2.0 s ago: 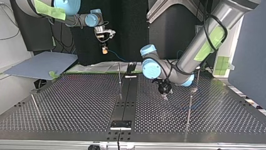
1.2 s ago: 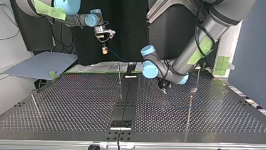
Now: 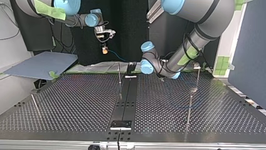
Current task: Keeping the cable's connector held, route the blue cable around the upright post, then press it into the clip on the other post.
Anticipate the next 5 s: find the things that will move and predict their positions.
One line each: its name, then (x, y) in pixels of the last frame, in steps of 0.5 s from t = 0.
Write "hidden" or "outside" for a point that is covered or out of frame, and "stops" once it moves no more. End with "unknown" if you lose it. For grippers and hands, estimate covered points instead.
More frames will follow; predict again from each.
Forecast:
robot's left gripper: (164, 78) (162, 72) (158, 68) (154, 65) (151, 64) (148, 63) (142, 61) (136, 63) (134, 65) stops
robot's right gripper: (105, 51) (105, 51) (105, 51) (106, 50) (106, 51) (106, 51) (107, 51) (108, 52) (109, 55) stops

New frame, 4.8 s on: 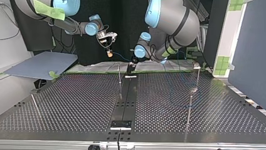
robot's left gripper: (133, 63) (133, 63) (135, 63) (138, 63) (138, 63) (138, 62) (140, 60) (139, 60) (138, 59) (135, 58) (135, 61)

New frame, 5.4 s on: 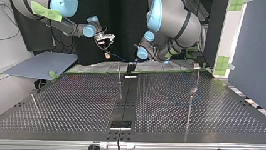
robot's left gripper: (136, 57) (134, 60) (132, 61) (131, 64) (135, 63) (134, 63) (137, 61) (138, 59) (137, 57) (132, 56) (131, 56)

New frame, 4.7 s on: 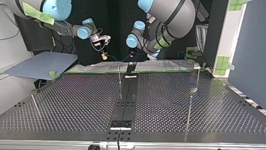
robot's left gripper: (131, 56) (130, 57) (129, 58) (128, 58) (128, 59) (128, 61) (126, 63) (126, 63) (126, 63) stops
robot's right gripper: (105, 56) (104, 57) (102, 55) (100, 55) (98, 56) (98, 57) (98, 58) (97, 59) (97, 60) stops

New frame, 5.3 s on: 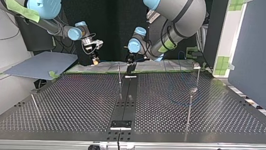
blue cable: (167, 75) (167, 75) (166, 76) (166, 76) (165, 77) (164, 79) (163, 79) (163, 81) stops
robot's left gripper: (127, 64) (127, 64) (128, 65) (129, 65) (128, 70) (130, 71) (127, 71) (129, 75) (131, 76) (133, 77) (135, 77)
robot's right gripper: (96, 62) (98, 60) (97, 61) (97, 62) (96, 64) (95, 67) (95, 70) (93, 72) (91, 76) stops

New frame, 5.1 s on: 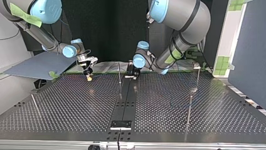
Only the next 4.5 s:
blue cable: (163, 82) (162, 82) (160, 79) (160, 77) stops
robot's left gripper: (134, 77) (132, 75) (128, 68) (124, 60) (121, 63) (120, 60) (119, 61) (120, 60) stops

